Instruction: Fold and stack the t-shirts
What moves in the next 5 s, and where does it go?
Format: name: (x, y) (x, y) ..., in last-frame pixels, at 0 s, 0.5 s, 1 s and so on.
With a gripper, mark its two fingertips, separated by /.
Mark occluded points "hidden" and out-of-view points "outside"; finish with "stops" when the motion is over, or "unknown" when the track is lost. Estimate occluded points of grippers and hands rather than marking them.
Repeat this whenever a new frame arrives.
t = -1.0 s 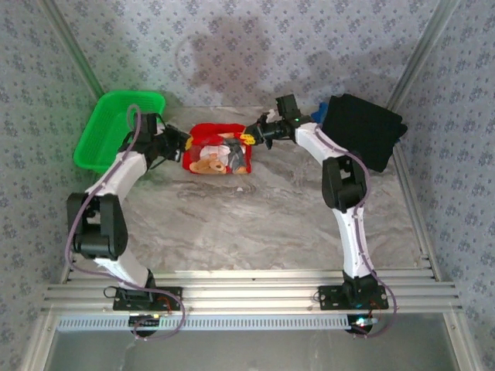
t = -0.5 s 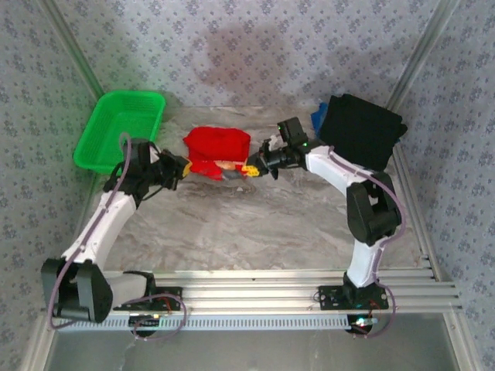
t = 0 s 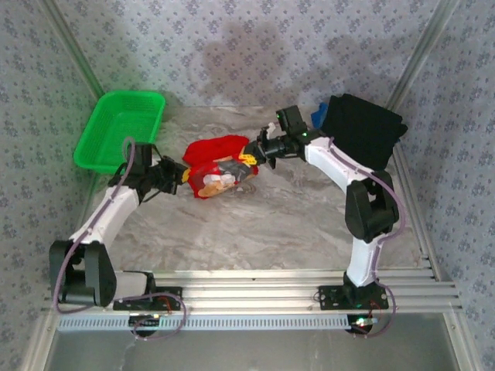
red teddy bear t-shirt: (220, 165) (220, 162) (221, 161) (220, 160) (219, 160) (219, 160) (219, 160) (246, 151) (299, 133) (352, 116) (354, 122)
robot's left gripper: (189, 172)/(189, 172) (188, 155)/(188, 155) (192, 146)/(192, 146) (180, 104)/(185, 81) (195, 152)/(210, 137) (192, 169)/(209, 157) (182, 156)/(198, 142) (155, 155)/(174, 139) (146, 167)/(166, 152) (146, 166)/(166, 151) (147, 163)/(169, 148)
robot's right gripper: (240, 158)/(241, 159) (240, 146)/(241, 147) (242, 136)/(244, 140) (264, 113)/(268, 123) (251, 160)/(265, 167) (239, 153)/(255, 159) (237, 155)/(252, 157) (230, 161)/(231, 161) (291, 96)/(291, 96) (381, 116)/(381, 116) (376, 134)/(397, 151)

